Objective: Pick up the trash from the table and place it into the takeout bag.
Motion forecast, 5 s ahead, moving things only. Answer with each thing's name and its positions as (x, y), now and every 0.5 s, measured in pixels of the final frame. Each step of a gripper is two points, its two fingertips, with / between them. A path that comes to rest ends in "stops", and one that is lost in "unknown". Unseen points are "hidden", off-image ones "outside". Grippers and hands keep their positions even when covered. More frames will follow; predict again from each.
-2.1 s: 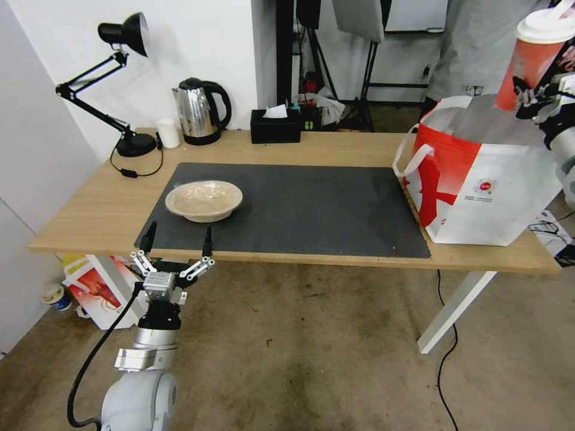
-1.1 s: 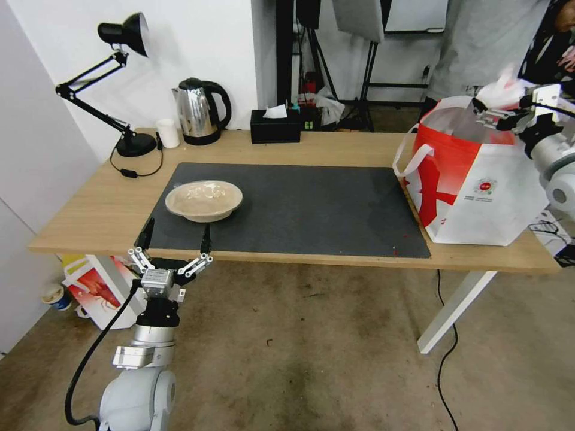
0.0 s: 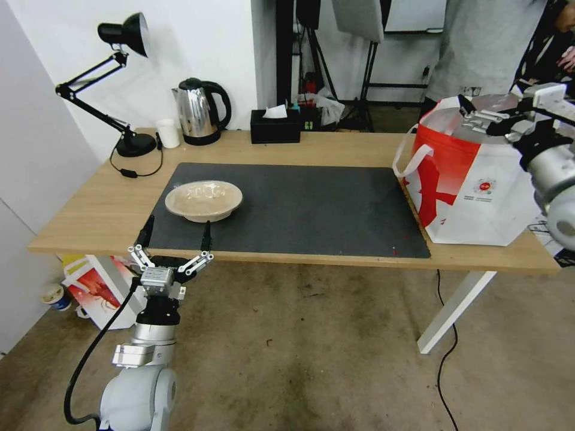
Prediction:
robot's right gripper: (517, 83)/(461, 96) (501, 119)/(437, 130) (503, 162)/(435, 165) (478, 198)/(413, 199) (451, 231)/(391, 230) (447, 244)/(389, 241) (444, 248)/(387, 245) (438, 257)/(382, 255) (433, 262)/(377, 261) stops

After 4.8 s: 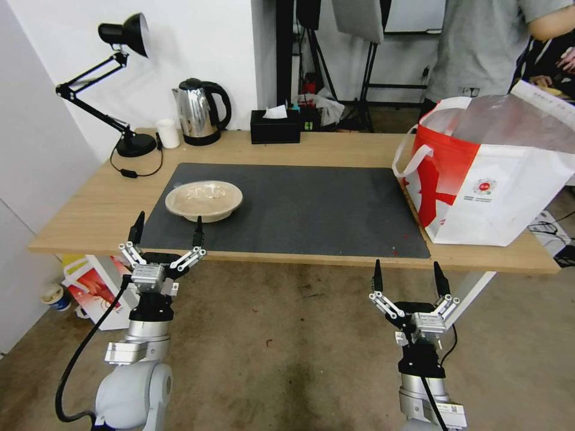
robot's left gripper: (145, 213)/(199, 218) (147, 208)/(203, 216) (153, 200)/(205, 218) (155, 191)/(200, 217) (162, 187)/(199, 218) (163, 187)/(191, 223) (161, 189)/(187, 225) (158, 194)/(182, 230) (153, 195)/(175, 231) (152, 194)/(174, 230) (150, 195)/(170, 231)

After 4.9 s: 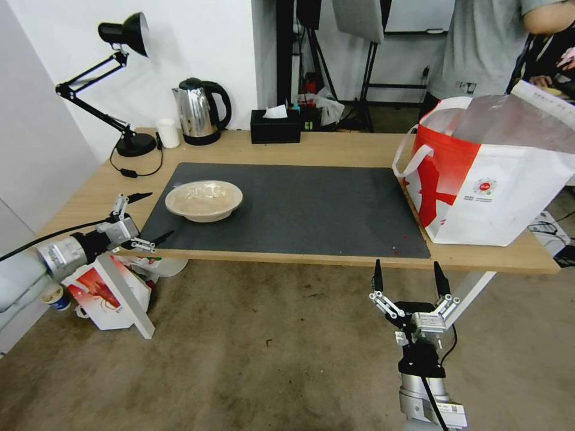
beige disposable bowl: (204, 200) (204, 200) (204, 200) (204, 200) (204, 200) (204, 198) (200, 190) (205, 174) (209, 158) (236, 141) (272, 133)
robot's left gripper: (152, 195)/(172, 231) (146, 194)/(165, 230) (155, 188)/(173, 223) (169, 185)/(185, 220) (181, 192)/(195, 226) (188, 200)/(195, 216) (194, 210)/(194, 210) (192, 210)/(192, 210) (198, 177)/(198, 177) (219, 155)/(219, 155) (244, 149)/(244, 150)

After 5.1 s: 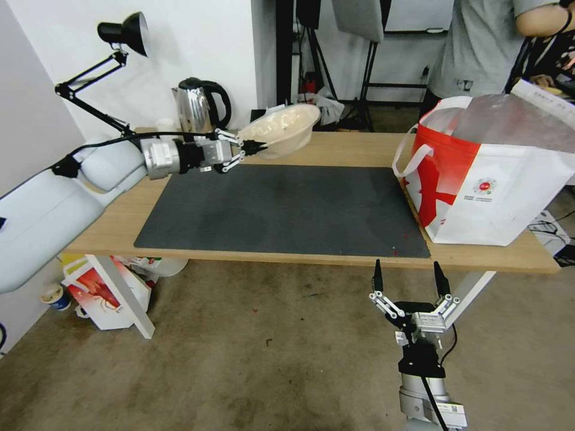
beige disposable bowl: (279, 132) (313, 114) (353, 101) (398, 95) (441, 92) (473, 88) (501, 97) hidden hidden hidden hidden
robot's left gripper: (250, 149)/(250, 149) (276, 136)/(276, 136) (319, 115)/(319, 116) (375, 107)/(375, 107) (419, 104)/(419, 105) (440, 98)/(440, 98) (473, 109)/(473, 110) (468, 97)/(462, 124) (450, 71)/(445, 125) (394, 36)/(404, 91) (320, 5)/(343, 63)

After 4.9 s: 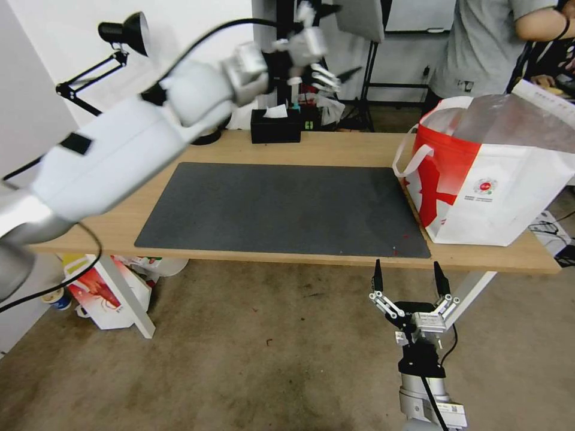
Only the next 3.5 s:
robot's left gripper: (340, 10)/(360, 68) (232, 3)/(272, 57) (140, 12)/(198, 62) (58, 47)/(134, 84) (32, 147)/(109, 161) (72, 190)/(140, 195) (95, 223)/(159, 225) (118, 257)/(176, 258)

